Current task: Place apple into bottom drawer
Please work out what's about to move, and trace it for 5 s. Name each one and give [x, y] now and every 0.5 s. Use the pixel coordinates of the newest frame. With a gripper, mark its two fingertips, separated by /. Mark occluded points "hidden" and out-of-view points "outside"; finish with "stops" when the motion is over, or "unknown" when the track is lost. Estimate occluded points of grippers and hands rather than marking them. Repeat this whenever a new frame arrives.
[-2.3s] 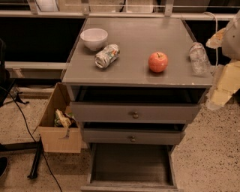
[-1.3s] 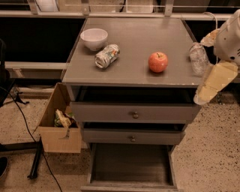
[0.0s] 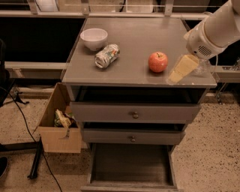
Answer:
red apple: [158, 62] [158, 62] [158, 62] [158, 62] [158, 62] [158, 62] [158, 60] [161, 60] [170, 59] [182, 60] [189, 63]
robot gripper: [170, 81]/[185, 37] [165, 79]/[183, 38] [161, 76]/[181, 40] [156, 75]/[177, 44] [150, 75]/[171, 49] [148, 74]/[167, 51] [149, 70]/[162, 55] [152, 69]/[164, 55] [161, 69]/[173, 54] [173, 70]/[185, 54] [180, 74]/[192, 56]

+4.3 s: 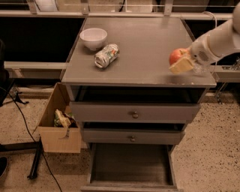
red apple: [180, 59] [187, 62] [194, 72] [202, 86] [203, 99] [201, 111] [199, 122] [188, 139] [184, 145] [182, 148] [181, 155]
robot gripper: [171, 69]/[183, 53] [178, 73]/[190, 55] [184, 84]/[198, 64] [190, 98]/[206, 77] [191, 110]/[208, 89] [189, 122]/[206, 101] [187, 133]/[204, 112] [178, 149]/[192, 130] [174, 155]/[187, 136] [173, 158]/[186, 140] [173, 164]/[183, 147]

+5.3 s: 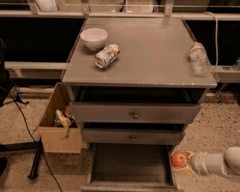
red apple: [180, 160] [178, 161] [174, 164] [165, 168] [158, 169] [154, 168] [155, 167] [149, 165] [146, 164] [145, 164] [141, 164]
robot gripper: [173, 169]/[181, 153] [171, 170]/[180, 154] [167, 172]/[175, 156] [159, 177]/[166, 160] [153, 178]/[159, 160] [149, 177]/[154, 159] [150, 176]/[155, 158] [144, 173]/[149, 157] [142, 172]/[147, 156] [140, 171]/[145, 156] [136, 170]/[141, 156]

